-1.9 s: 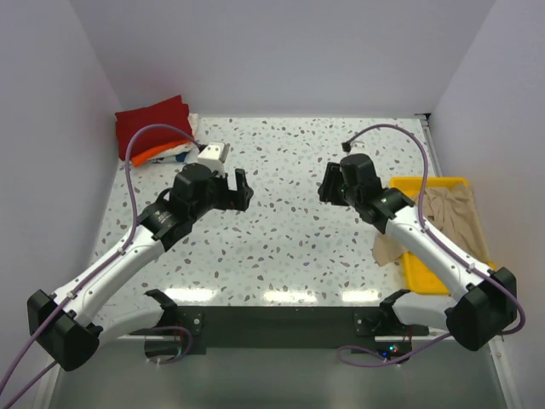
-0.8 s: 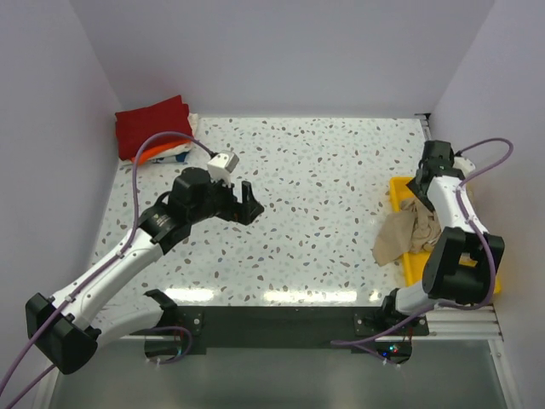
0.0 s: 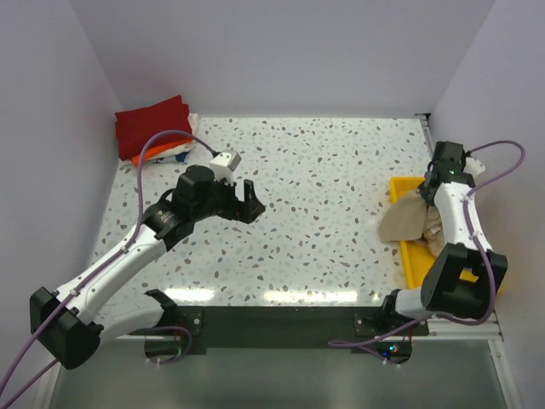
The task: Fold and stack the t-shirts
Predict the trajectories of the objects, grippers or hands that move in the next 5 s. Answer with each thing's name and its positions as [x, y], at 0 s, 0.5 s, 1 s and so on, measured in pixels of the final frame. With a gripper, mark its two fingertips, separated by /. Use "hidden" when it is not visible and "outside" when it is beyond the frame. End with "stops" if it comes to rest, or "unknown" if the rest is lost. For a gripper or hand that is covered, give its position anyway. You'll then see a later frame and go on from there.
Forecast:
tan t-shirt: [428, 220] [436, 159] [384, 179] [332, 200] [285, 218] [285, 218] [285, 218] [285, 197] [280, 135] [270, 136] [263, 179]
robot's left gripper: [239, 200]/[264, 208] [235, 190]/[261, 198] [228, 187]/[257, 193] [235, 194]/[262, 199] [245, 223]/[269, 226] [243, 243]/[264, 244] [258, 241]/[258, 241] [238, 197]/[238, 197] [192, 81]/[192, 81] [192, 146]/[210, 140] [200, 220]/[216, 211]
robot's right gripper: [430, 198]/[430, 198] [459, 106]/[459, 106] [383, 78]/[383, 78] [278, 180]/[281, 180] [290, 177]/[307, 180] [269, 199]/[284, 198] [266, 205]/[274, 204] [313, 151]/[313, 151] [380, 26]/[380, 26] [355, 138]/[366, 145] [328, 209]/[342, 216]

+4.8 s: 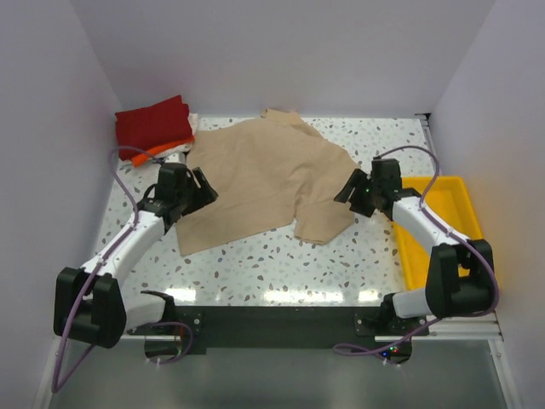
tan t-shirt: [263, 179] [263, 179] [263, 179] [264, 178] [269, 175] [276, 167] [283, 160] [291, 162] [293, 170] [280, 140] [279, 84]
robot's left gripper: [199, 203]/[216, 195] [185, 236]/[200, 224] [178, 258]/[192, 245] [186, 242]/[186, 242] [175, 206]/[175, 206] [172, 206]/[172, 206] [174, 180]/[174, 180] [135, 126]/[135, 126] [141, 89]/[141, 89] [156, 26]/[156, 26] [154, 67]/[154, 67]
robot's right gripper: [335, 199]/[349, 207] [331, 212]/[346, 219] [331, 213]/[346, 220] [334, 209]/[349, 216] [345, 213]/[358, 221] [342, 219]/[344, 220] [358, 159]/[358, 159] [423, 99]/[423, 99] [421, 58]/[421, 58] [376, 6]/[376, 6] [383, 71]/[383, 71]

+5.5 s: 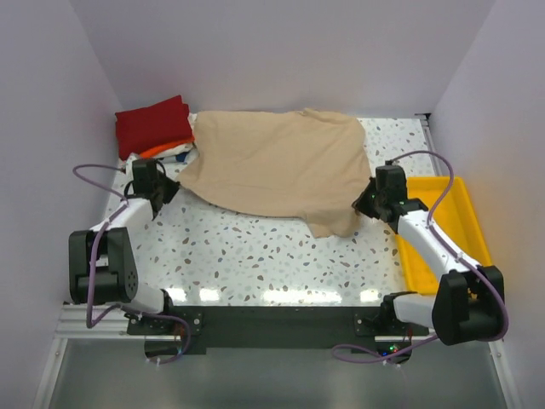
tan t-shirt: [280, 166] [279, 184] [280, 195] [281, 196] [281, 196] [281, 196] [280, 196] [278, 197] [276, 195] [277, 187] [277, 182]
robot's left gripper: [178, 185]/[178, 185] [173, 227]/[173, 227] [172, 233]/[172, 233] [175, 230]/[175, 230] [175, 230]/[175, 230] [176, 230]/[176, 230] [172, 233]/[172, 233] [164, 243]/[164, 243] [166, 226]/[166, 226] [171, 210]/[171, 209] [172, 200]/[173, 199]
robot's right gripper: [354, 204]/[354, 204] [356, 243]/[356, 243] [352, 248]/[361, 253] [354, 251]/[365, 257] [347, 278]/[359, 283] [349, 285]/[352, 286] [352, 261]/[352, 261] [364, 267]/[364, 267] [347, 235]/[347, 235] [351, 195]/[351, 195] [352, 178]/[352, 178]

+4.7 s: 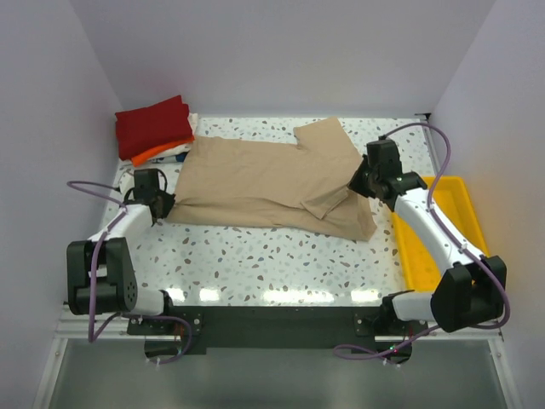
robot's left gripper: [170, 204]/[171, 203] [174, 196]/[174, 196] [171, 200]/[179, 187] [175, 197]/[179, 191] [180, 211]/[184, 206] [180, 211]/[184, 206] [181, 203]/[185, 197] [179, 196]/[184, 190] stops
robot's right gripper: [350, 185]/[350, 185] [350, 171]/[350, 171] [349, 171]/[349, 171] [344, 175]/[344, 175] [339, 161]/[339, 161] [328, 156]/[328, 156] [324, 158]/[342, 164] [321, 198]/[333, 203] [316, 195]/[327, 201] [314, 192]/[322, 197] [312, 191]/[312, 191]

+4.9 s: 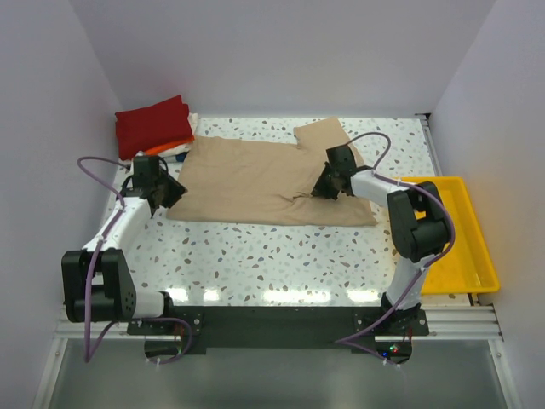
tan t-shirt: [276, 180] [276, 180] [276, 180] [276, 180] [276, 180] [276, 180] [276, 180] [275, 182] [279, 198] [279, 215] [279, 216]
robot's left gripper: [181, 196]/[186, 190] [181, 197]/[186, 191] [180, 200]/[189, 191] [176, 221]/[185, 211] [170, 226]/[178, 214] [172, 217]/[173, 216] [173, 217]/[174, 216] [170, 216]/[171, 216] [165, 233]/[165, 232] [162, 245]/[168, 236] [166, 175]/[179, 162]
robot's right gripper: [313, 193]/[313, 193] [299, 170]/[299, 170] [288, 171]/[298, 174] [314, 183]/[326, 187] [340, 213]/[351, 220] [344, 217]/[359, 225] [353, 222]/[368, 231] [363, 220]/[363, 220] [375, 230]/[375, 230] [364, 240]/[385, 254] [340, 189]/[362, 202]

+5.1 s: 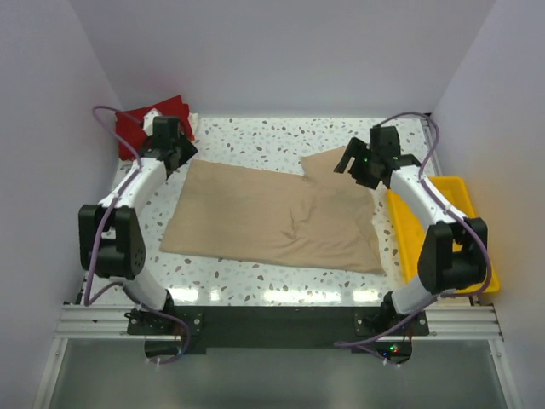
tan t-shirt: [279, 216] [279, 216] [279, 216] [279, 216] [279, 216] [279, 216] [279, 214] [277, 205] [276, 201] [277, 206] [277, 213]
robot's left gripper: [180, 159]/[191, 150] [186, 157]/[193, 153] [191, 161]/[198, 158] [192, 163]/[192, 163] [189, 164]/[189, 164] [190, 164]/[190, 164] [190, 161]/[190, 161] [188, 156]/[188, 156] [185, 151]/[185, 151] [179, 166]/[179, 166] [176, 187]/[176, 187]
robot's right gripper: [336, 170]/[356, 181] [331, 153]/[348, 160] [330, 158]/[346, 164] [330, 156]/[347, 162] [335, 149]/[352, 154] [338, 150]/[348, 153] [342, 152]/[342, 152] [355, 128]/[355, 128] [362, 144]/[362, 144] [368, 172]/[368, 172] [369, 192]/[369, 192]

